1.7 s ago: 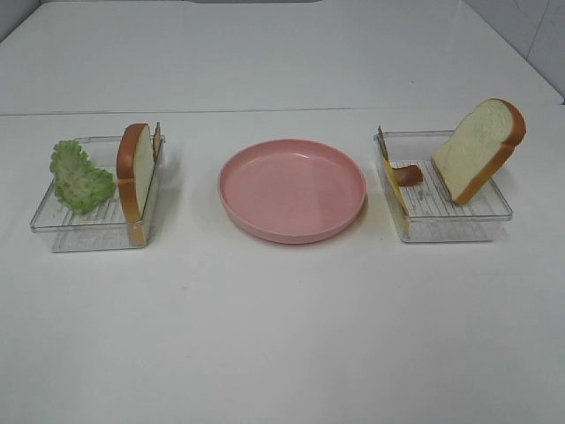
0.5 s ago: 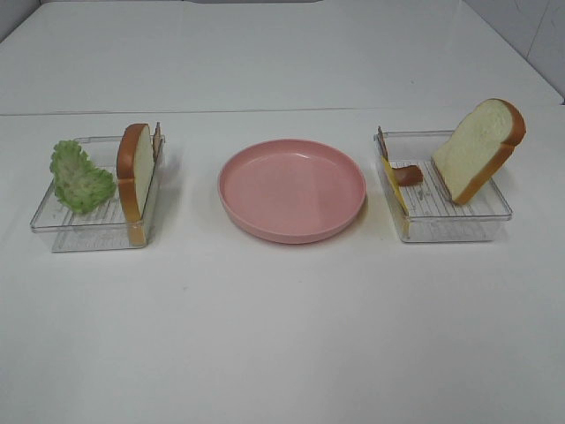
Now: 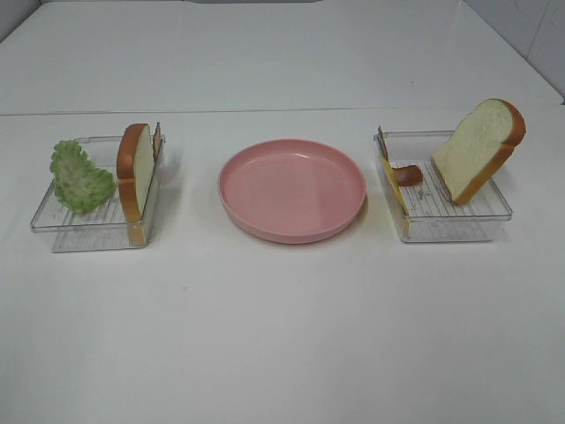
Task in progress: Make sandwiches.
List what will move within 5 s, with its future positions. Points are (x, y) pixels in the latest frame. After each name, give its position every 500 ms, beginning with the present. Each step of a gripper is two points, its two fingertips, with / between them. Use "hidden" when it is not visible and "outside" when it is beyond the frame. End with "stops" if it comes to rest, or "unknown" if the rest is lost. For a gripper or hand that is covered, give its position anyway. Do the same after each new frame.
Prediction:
white bread slice: (136, 183) (136, 183) (136, 183) (136, 183) (134, 181) (132, 179) (136, 157) (196, 122) (296, 164) (308, 178) (307, 178)
left gripper: outside outside (76, 155)/(167, 155) (90, 164)/(175, 168) (101, 164)/(168, 171) (108, 157)/(152, 168) (115, 131)/(144, 144) (163, 98)/(198, 107) (266, 150)/(294, 151) (278, 165)/(304, 166) (270, 167)/(307, 162)

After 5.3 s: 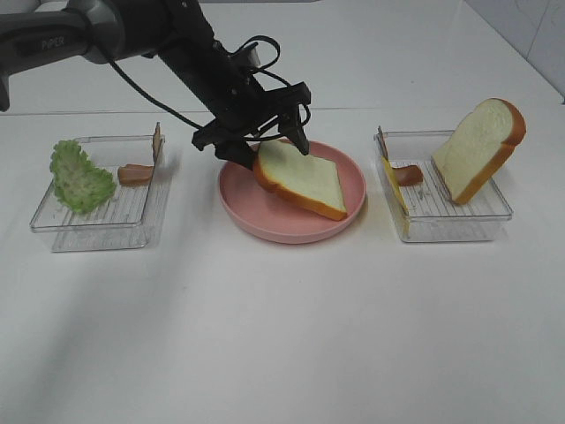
white bread slice: (299, 178) (289, 189) stops
green lettuce leaf: (80, 178) (80, 178) (80, 178) (80, 178) (80, 178) (80, 178) (80, 178) (80, 178) (81, 178) (81, 178) (77, 166)
left gripper: (254, 168)/(305, 155) (219, 125)/(284, 112) (182, 52)/(254, 46) (30, 69)/(87, 64) (3, 123)/(67, 115) (12, 161)/(81, 154) (27, 164)/(82, 160) (39, 159)/(69, 156) (48, 157)/(64, 155) (55, 157)/(65, 156) (55, 144)/(62, 143)

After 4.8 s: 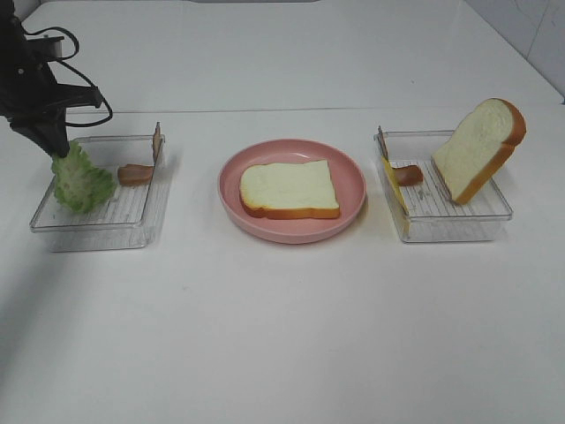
white bread slice: (289, 189) (289, 189) (289, 189) (289, 189) (289, 189) (289, 189) (285, 189) (279, 188) (277, 188) stops
green lettuce leaf: (81, 178) (70, 148) (65, 106) (115, 51) (233, 67) (309, 144) (323, 163) (297, 173) (287, 176) (278, 178) (278, 178)
left gripper: (58, 157)/(65, 156) (51, 125)/(58, 123) (49, 81)/(56, 79) (100, 24)/(106, 21) (219, 37)/(225, 35) (301, 124)/(307, 121) (308, 143)/(314, 141) (268, 147)/(285, 146) (244, 134)/(291, 135) (218, 110)/(291, 112) (152, 62)/(231, 57)

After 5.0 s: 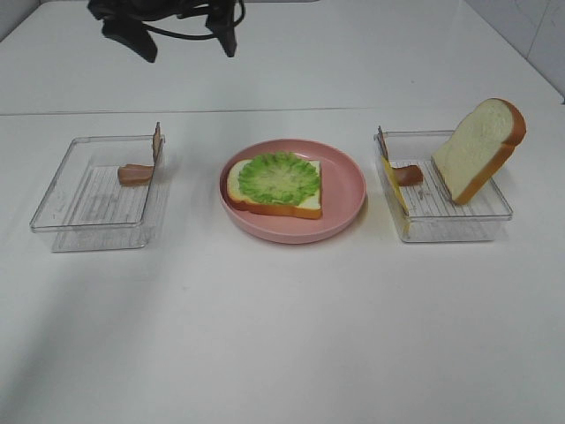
bacon strip: (145, 164) (145, 164) (145, 164) (145, 164) (145, 164) (145, 164) (145, 164) (158, 130) (211, 91) (293, 103) (325, 142)
left gripper: (152, 62)/(231, 57) (138, 96)/(214, 93) (125, 130)/(197, 129) (125, 144)/(186, 144) (134, 147)/(177, 147) (144, 148)/(169, 148) (152, 149)/(162, 148) (160, 113)/(166, 112) (204, 71)/(209, 69) (284, 85)/(290, 82) (320, 125)/(326, 122)

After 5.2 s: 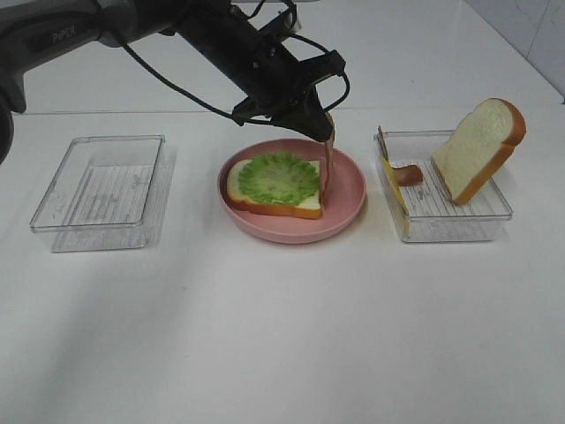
bacon strip: (328, 159) (303, 166) (290, 170) (285, 172) (280, 175) stops
left gripper: (324, 141)/(330, 138) (278, 149)/(284, 147) (223, 122)/(246, 123) (163, 78)/(212, 81) (104, 33)/(178, 40) (27, 57)/(49, 55) outside outside outside outside outside

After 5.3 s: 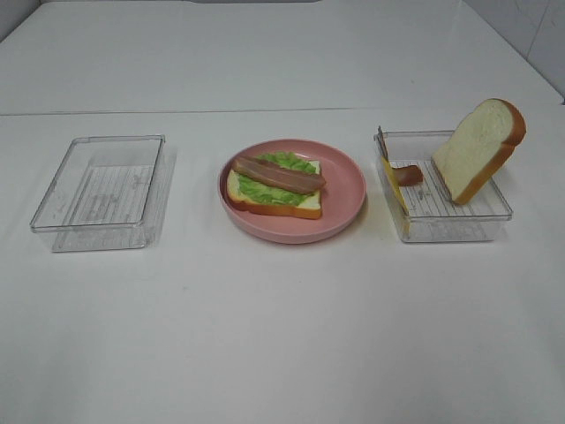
bacon strip: (397, 166) (397, 166) (397, 166) (397, 166) (397, 166) (397, 166) (397, 166) (398, 156) (375, 114) (284, 75) (223, 139)
right gripper: outside (482, 114)/(530, 114) (394, 106)/(455, 106) (359, 131)/(414, 131) (362, 147)/(410, 145) (369, 149)/(404, 147) (378, 149)/(399, 147) (387, 139)/(396, 138) (372, 94)/(377, 96) (291, 45)/(296, 49) (225, 110)/(231, 115)

